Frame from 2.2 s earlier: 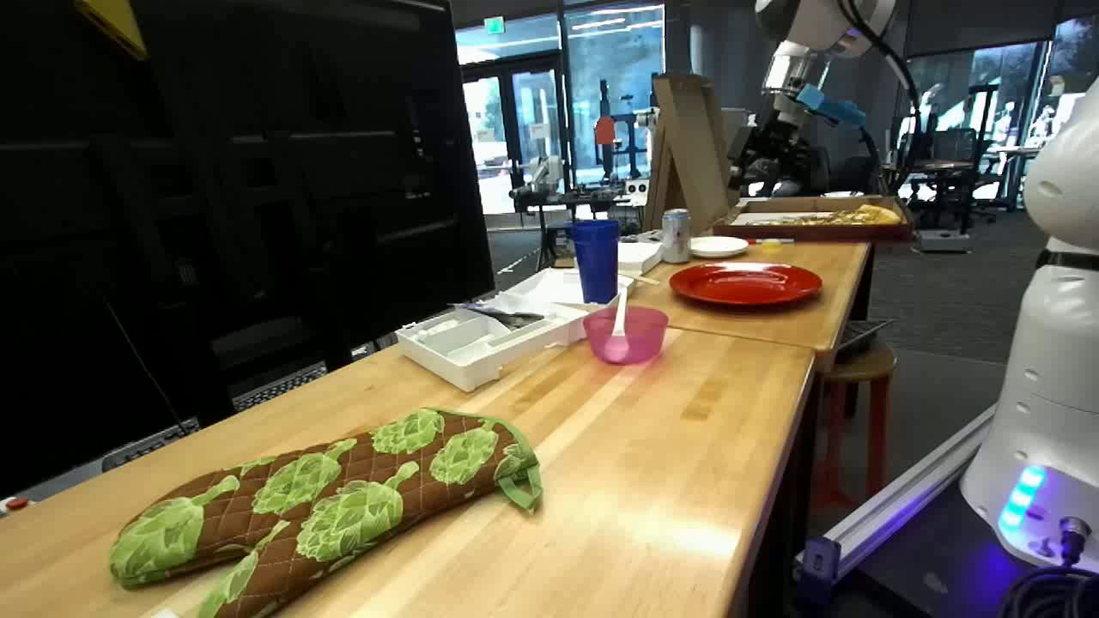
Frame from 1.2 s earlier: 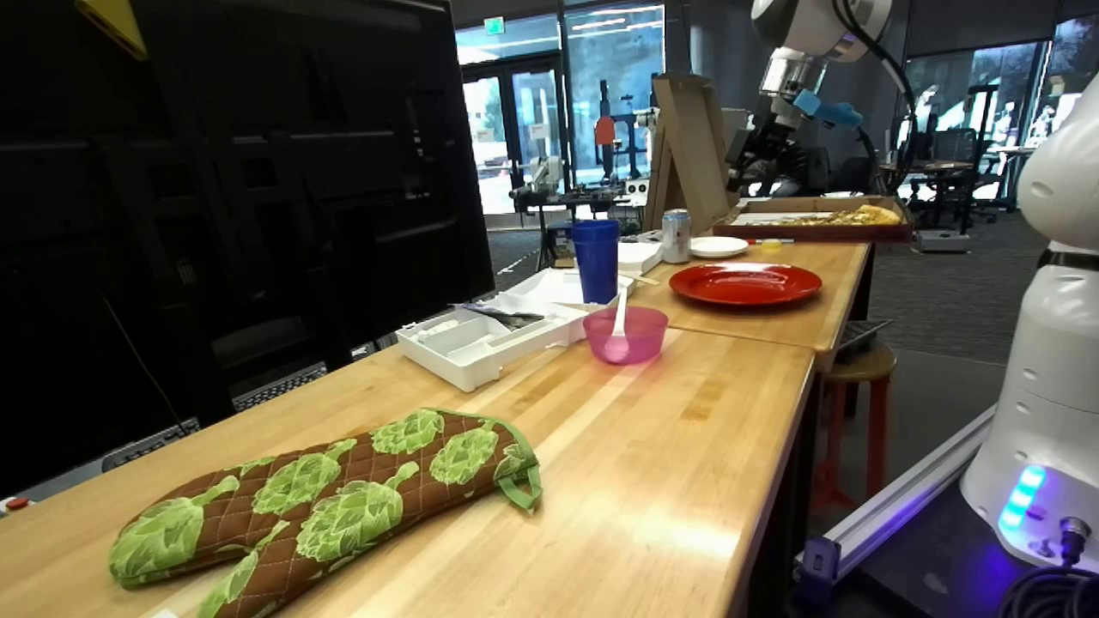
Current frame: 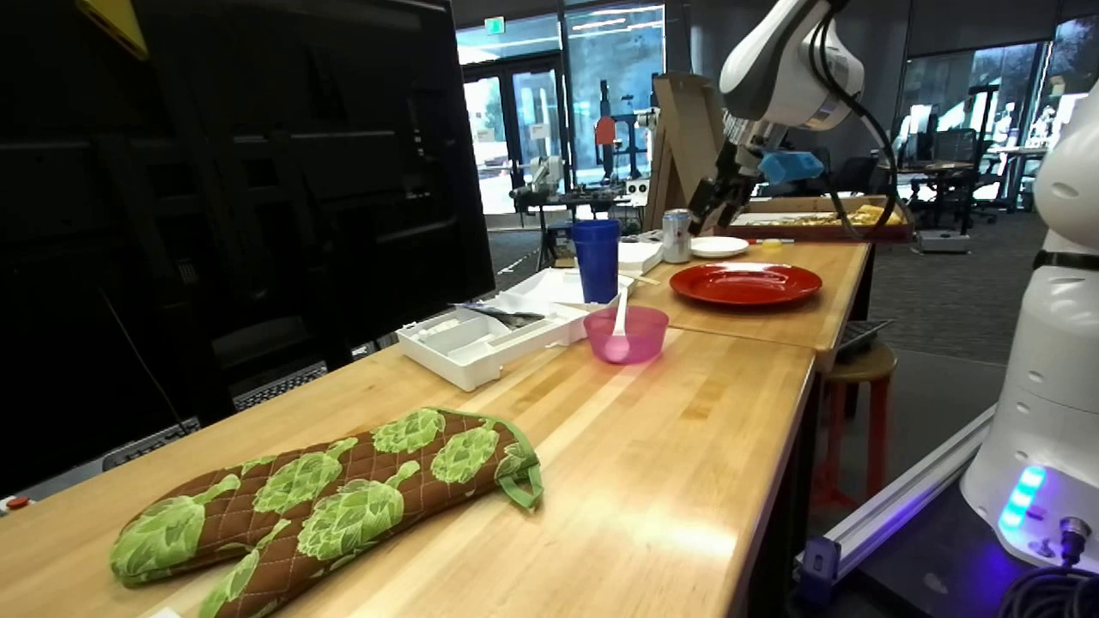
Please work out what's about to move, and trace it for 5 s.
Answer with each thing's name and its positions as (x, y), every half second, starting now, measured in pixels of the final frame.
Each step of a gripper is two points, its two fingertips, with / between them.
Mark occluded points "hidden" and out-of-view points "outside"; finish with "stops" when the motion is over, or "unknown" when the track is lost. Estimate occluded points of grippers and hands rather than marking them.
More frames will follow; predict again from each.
gripper: (721, 228)/(694, 235) (722, 226)/(695, 235) (723, 253)/(701, 258) (699, 257)/(684, 257) (656, 266)/(645, 267) (622, 268)/(617, 278) (598, 267)/(600, 287) (593, 270)/(595, 290) (595, 270)/(598, 289) (573, 265)/(582, 290) (529, 266)/(541, 297)

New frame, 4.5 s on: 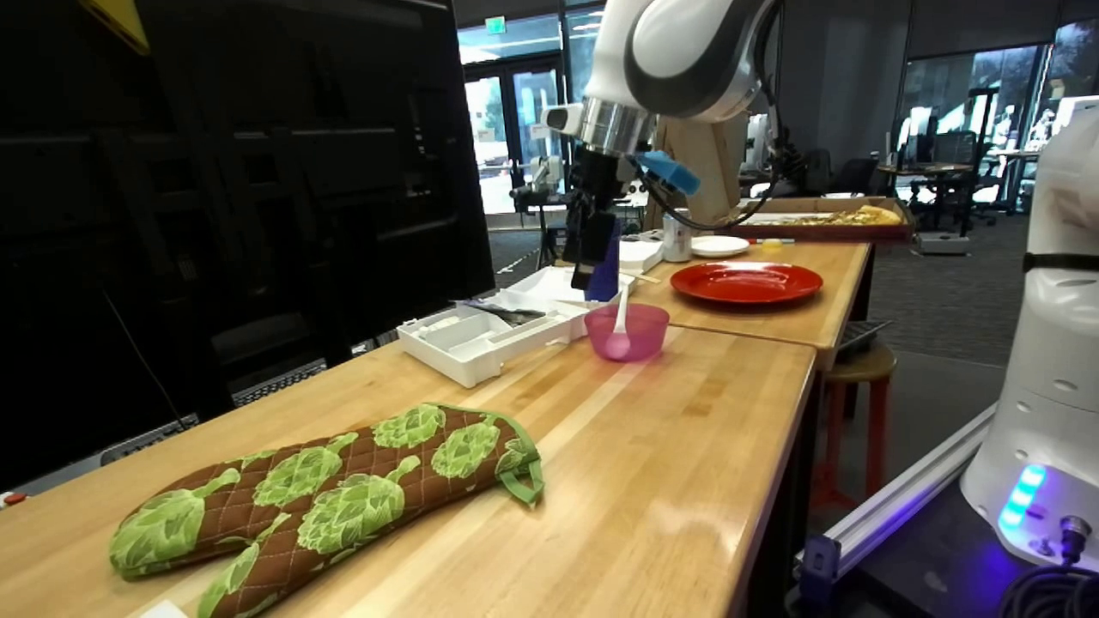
white and blue foil packet: (500, 314) (500, 314) (500, 314) (500, 314) (500, 314) (499, 314) (496, 312) (493, 310) (490, 308) (481, 291) (476, 275)
gripper: (570, 265)/(579, 290) (526, 266)/(539, 298) (511, 264)/(526, 299) (503, 275)/(517, 310) (500, 285)/(511, 320) (498, 287)/(508, 323) (494, 298)/(499, 321) (494, 309)/(494, 311) (490, 306)/(490, 306) (483, 279)/(484, 279) (484, 254)/(484, 255)

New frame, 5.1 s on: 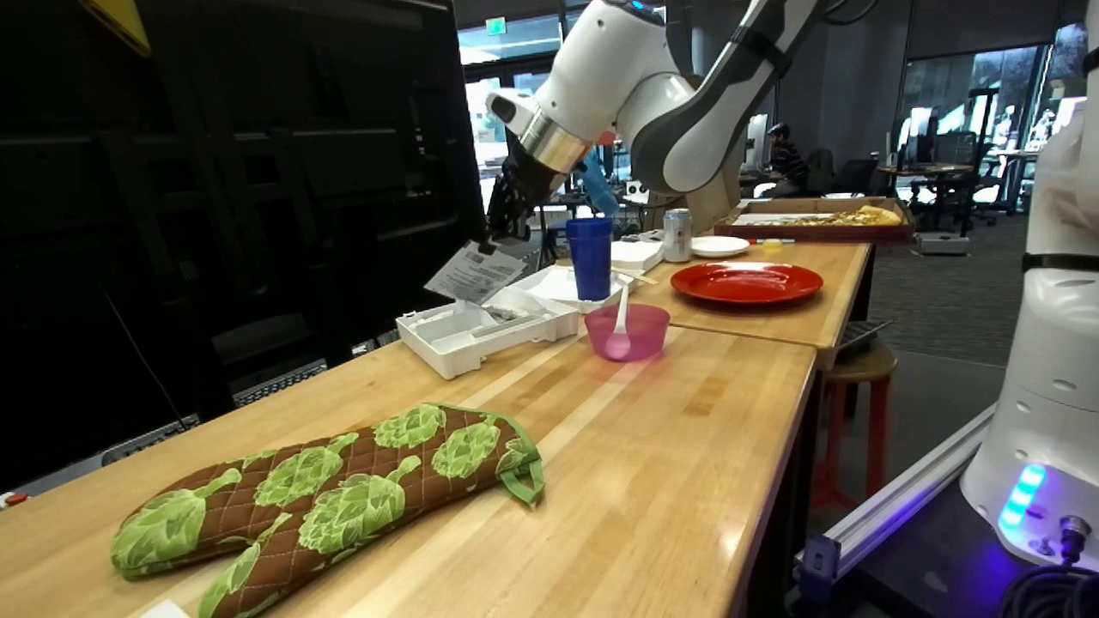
white and blue foil packet: (476, 273) (481, 247) (487, 220) (506, 205) (527, 197) (531, 184) (518, 176) (512, 181) (515, 197) (513, 213) (511, 228)
gripper: (483, 251)/(484, 251) (485, 209)/(485, 209) (493, 172)/(493, 172) (515, 159)/(515, 159) (542, 156)/(542, 157) (543, 148)/(543, 148) (529, 134)/(529, 135) (518, 137)/(518, 137) (523, 162)/(523, 162) (518, 168)/(518, 168) (516, 190)/(516, 191)

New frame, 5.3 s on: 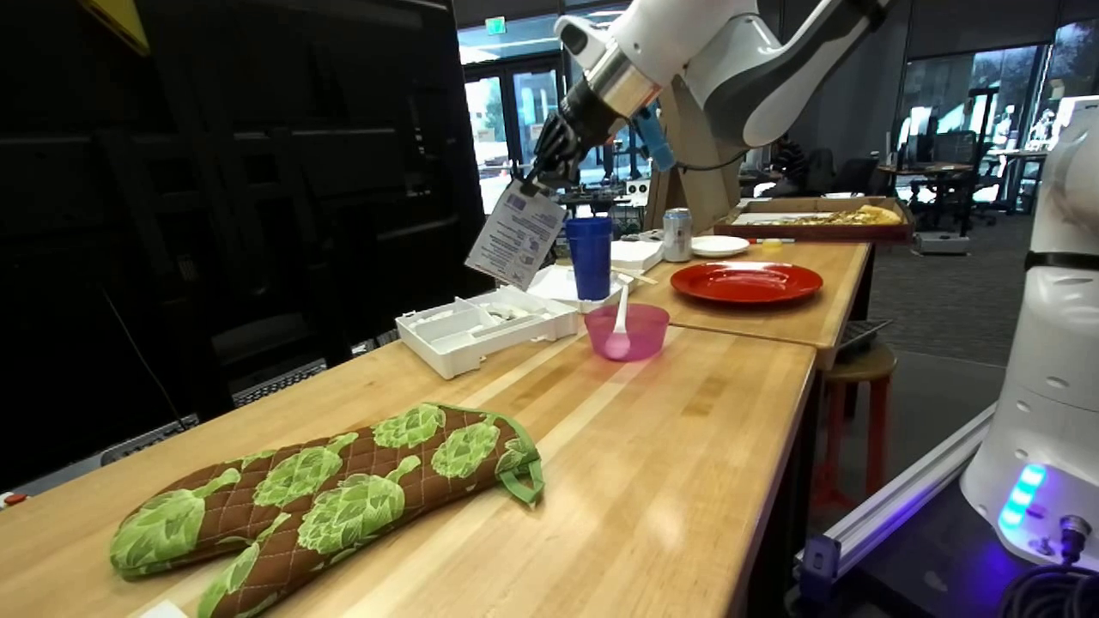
white and blue foil packet: (515, 237) (523, 247) (532, 274) (535, 304) (539, 336) (537, 339) (535, 336) (534, 336) (538, 344) (554, 366) (575, 393)
gripper: (524, 192)/(525, 192) (533, 198)/(533, 199) (541, 222)/(541, 222) (543, 248)/(544, 249) (553, 298)/(555, 301) (552, 309)/(576, 340) (548, 293)/(591, 346) (547, 293)/(590, 346) (542, 284)/(587, 338) (542, 251)/(586, 309) (546, 232)/(588, 291)

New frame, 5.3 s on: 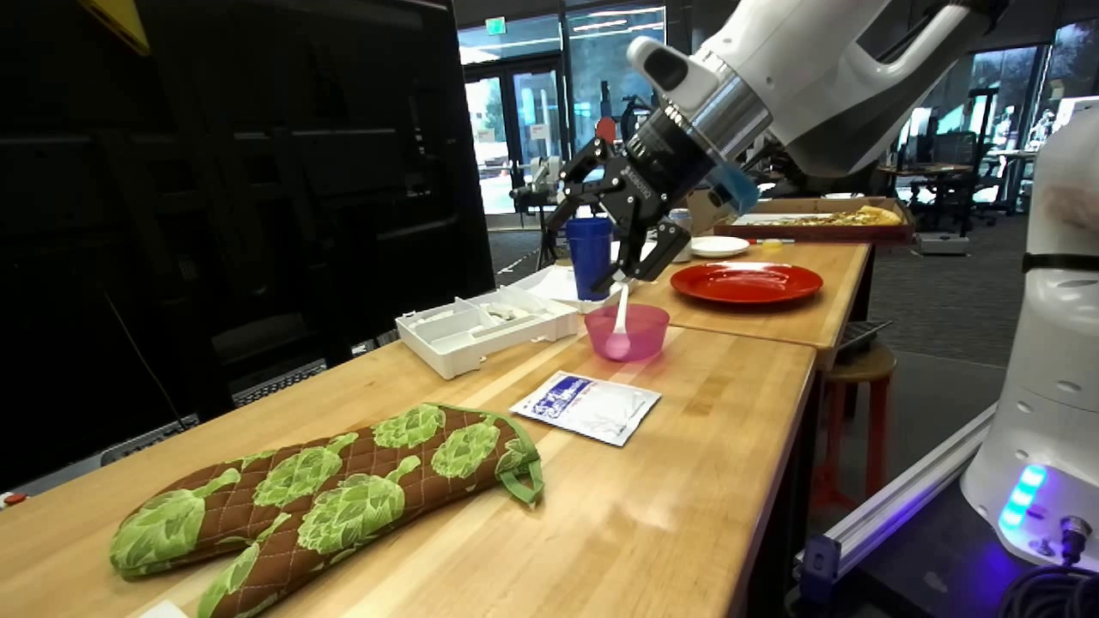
gripper: (549, 230)/(590, 288) (563, 225)/(596, 278) (581, 282)/(615, 329) (575, 322)/(611, 368) (570, 336)/(609, 385) (568, 339)/(606, 388) (563, 347)/(604, 396) (566, 387)/(624, 438) (553, 412)/(621, 464) (563, 410)/(631, 460) (588, 399)/(659, 445)

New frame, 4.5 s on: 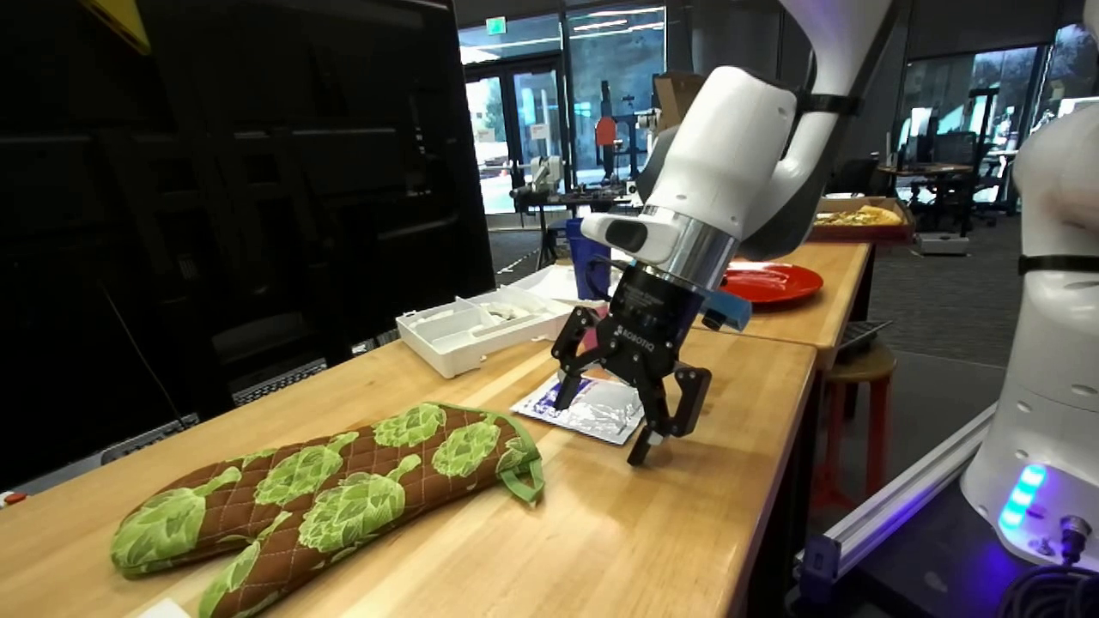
gripper: (561, 411)/(629, 460) (587, 401)/(657, 447) (594, 379)/(663, 422) (579, 346)/(646, 393) (579, 336)/(647, 384) (592, 343)/(659, 389) (616, 337)/(683, 382) (611, 325)/(676, 371) (584, 294)/(642, 339) (542, 241)/(593, 289) (516, 217)/(562, 265)

